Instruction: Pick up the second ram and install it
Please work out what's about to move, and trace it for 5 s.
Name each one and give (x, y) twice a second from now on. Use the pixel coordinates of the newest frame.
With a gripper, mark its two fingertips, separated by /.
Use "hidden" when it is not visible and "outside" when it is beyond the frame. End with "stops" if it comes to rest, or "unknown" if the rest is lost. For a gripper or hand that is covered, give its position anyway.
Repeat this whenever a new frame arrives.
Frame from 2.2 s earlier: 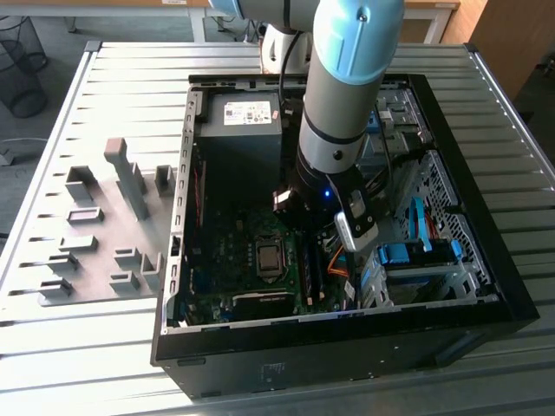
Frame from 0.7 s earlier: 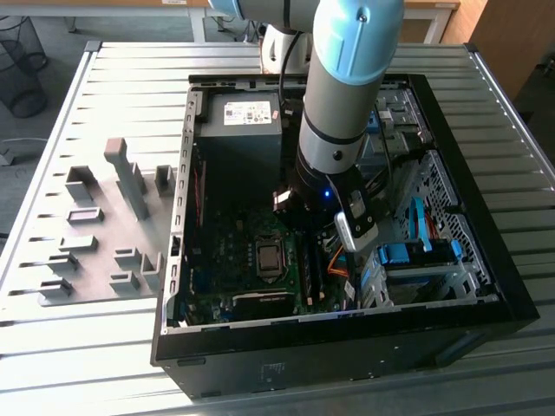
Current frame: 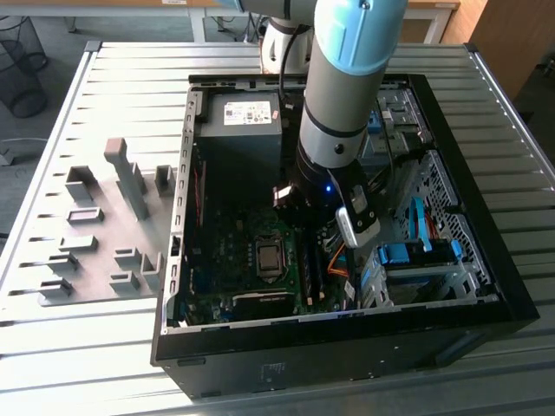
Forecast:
black robot gripper: (297, 250)/(315, 250) (298, 247)/(315, 246) (299, 245)/(315, 244) (302, 243)/(313, 242) (304, 241)/(311, 241) (305, 242)/(310, 242) (304, 244)/(309, 244) (304, 247)/(309, 247) stops

